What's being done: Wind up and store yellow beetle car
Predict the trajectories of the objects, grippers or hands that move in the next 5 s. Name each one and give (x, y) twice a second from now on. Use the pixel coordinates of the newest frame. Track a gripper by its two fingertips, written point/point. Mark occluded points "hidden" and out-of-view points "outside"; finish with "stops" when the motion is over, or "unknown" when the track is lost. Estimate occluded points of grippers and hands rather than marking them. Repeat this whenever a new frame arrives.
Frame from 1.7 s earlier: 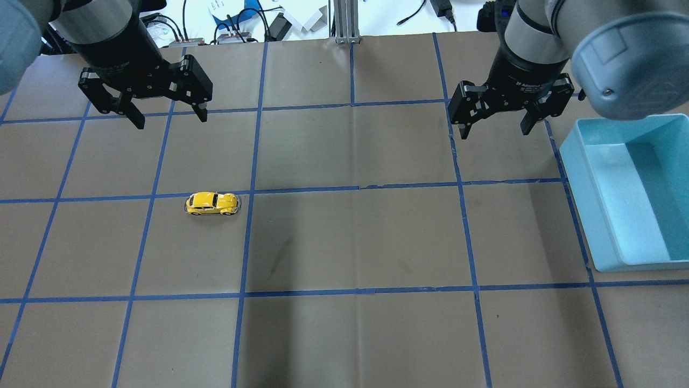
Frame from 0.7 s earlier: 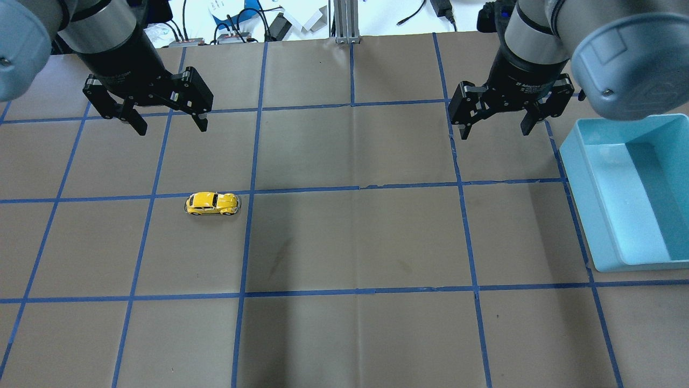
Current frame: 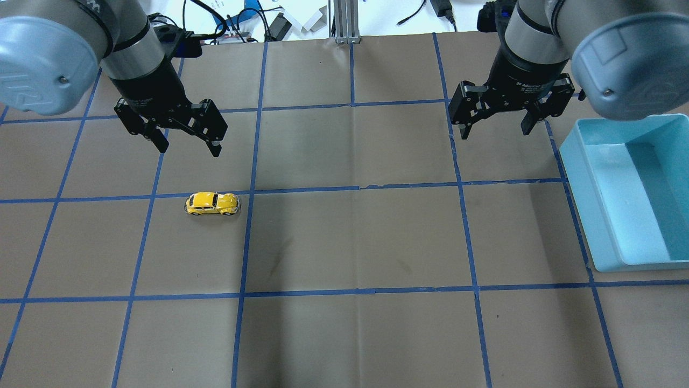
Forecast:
yellow toy beetle car: (212, 204) (212, 204) (212, 204) (212, 204) (212, 204) (212, 204) (212, 204) (212, 204) (212, 204) (212, 201) (235, 198)
robot's left gripper: (165, 147)/(214, 150) (181, 158)/(220, 172) (191, 174)/(217, 197) (204, 171)/(215, 202) (209, 164)/(209, 199) (197, 177)/(193, 211) (198, 181)/(194, 214) (203, 179)/(200, 211) (208, 182)/(206, 212) (208, 189)/(207, 204) (227, 185)/(226, 200)

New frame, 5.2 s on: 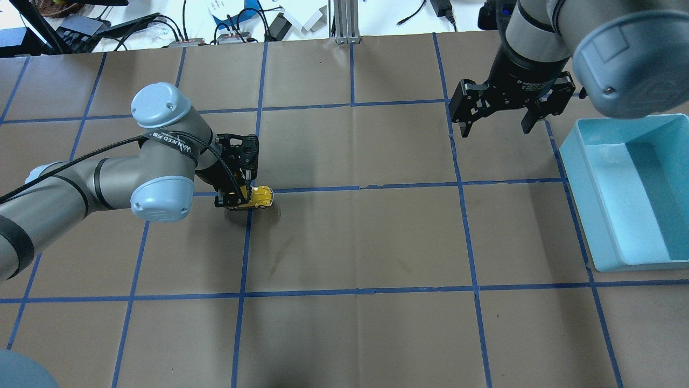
yellow toy beetle car: (247, 197) (242, 198) (240, 197) (236, 198) (231, 198) (228, 199) (224, 201) (218, 202) (210, 203) (204, 204) (202, 205)
robot's left gripper: (242, 185)/(241, 200) (240, 186)/(239, 201) (236, 185)/(235, 200) (234, 185)/(233, 200) (230, 186)/(229, 201) (224, 187)/(223, 202) (221, 190)/(220, 205) (217, 191)/(216, 206) (210, 191)/(209, 206) (198, 192)/(197, 206) (196, 194)/(195, 209)
robot's right gripper: (466, 132)/(522, 129) (466, 131)/(522, 128) (464, 130)/(521, 127) (463, 124)/(520, 121) (464, 124)/(522, 121) (465, 128)/(522, 124) (473, 127)/(531, 123) stops

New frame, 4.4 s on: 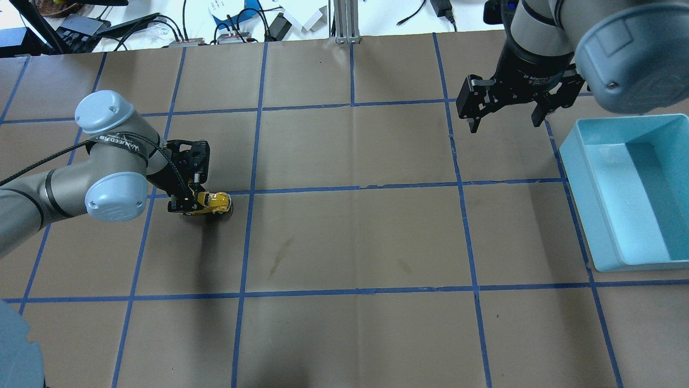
yellow toy beetle car: (205, 204) (203, 205) (200, 206) (199, 207) (194, 207) (189, 207) (185, 208) (179, 208) (177, 208) (174, 210) (167, 211)
robot's left gripper: (201, 191)/(200, 206) (196, 194)/(195, 209) (195, 195)/(194, 210) (194, 195)/(193, 210) (187, 195)/(185, 210) (185, 195)/(183, 210) (183, 196)/(181, 211) (174, 196)/(173, 211) (172, 197)/(171, 212) (170, 198)/(168, 213) (160, 200)/(158, 215)

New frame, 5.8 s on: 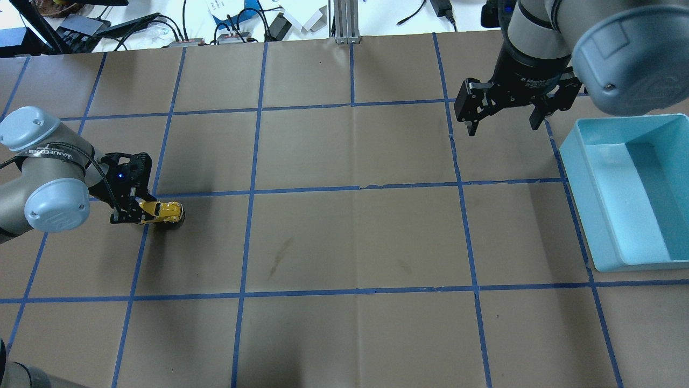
yellow toy beetle car: (157, 212) (172, 212) (229, 211) (286, 210) (350, 209) (439, 206) (503, 204) (517, 203) (531, 202) (541, 202) (541, 202)
robot's left gripper: (153, 202)/(150, 217) (150, 192)/(145, 222) (148, 188)/(142, 222) (147, 183)/(143, 218) (165, 164)/(169, 199) (170, 137)/(188, 170) (159, 129)/(202, 155) (127, 145)/(182, 154) (128, 153)/(184, 155) stops
robot's right gripper: (473, 130)/(531, 125) (473, 130)/(531, 125) (473, 130)/(531, 125) (470, 129)/(526, 125) (471, 130)/(528, 126) (469, 131)/(523, 120) (481, 156)/(522, 130) (493, 193)/(516, 159) (530, 199)/(537, 161) (550, 209)/(547, 171) (550, 208)/(543, 172)

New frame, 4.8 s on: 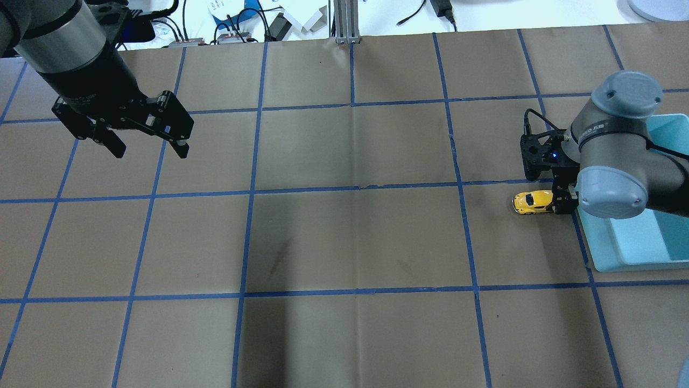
yellow toy beetle car: (541, 202) (541, 201) (540, 201) (539, 176) (598, 141) (653, 157) (663, 183) (653, 204) (651, 214) (647, 221) (643, 227)
robot's left gripper: (126, 152)/(184, 152) (125, 153)/(183, 153) (123, 152)/(181, 152) (121, 150)/(180, 150) (120, 150)/(179, 149) (120, 149)/(179, 149) (118, 150)/(178, 149) (118, 149)/(177, 149) (117, 149)/(176, 148) (113, 138)/(174, 136) (119, 136)/(180, 132)
robot's right gripper: (551, 207)/(545, 170) (549, 212)/(540, 177) (550, 211)/(543, 186) (541, 183)/(536, 165) (591, 134)/(584, 115) (676, 169)/(666, 150) (668, 193)/(674, 177) (648, 204)/(666, 200) (644, 214)/(666, 214) (645, 216)/(680, 217) (676, 184)/outside

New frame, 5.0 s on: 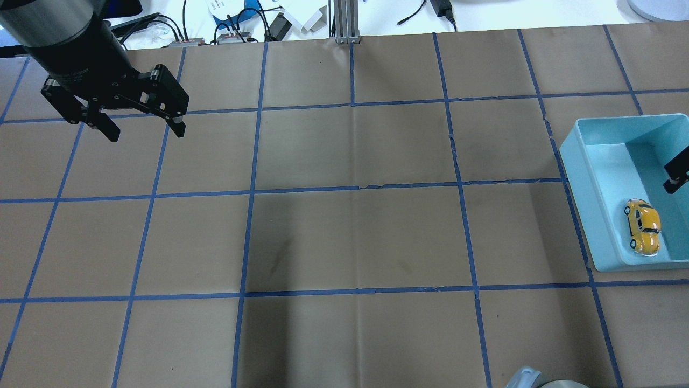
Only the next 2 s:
robot's right gripper: (671, 189)/outside outside (559, 92)/(618, 87) (493, 94)/(551, 91) (467, 97)/(525, 96)

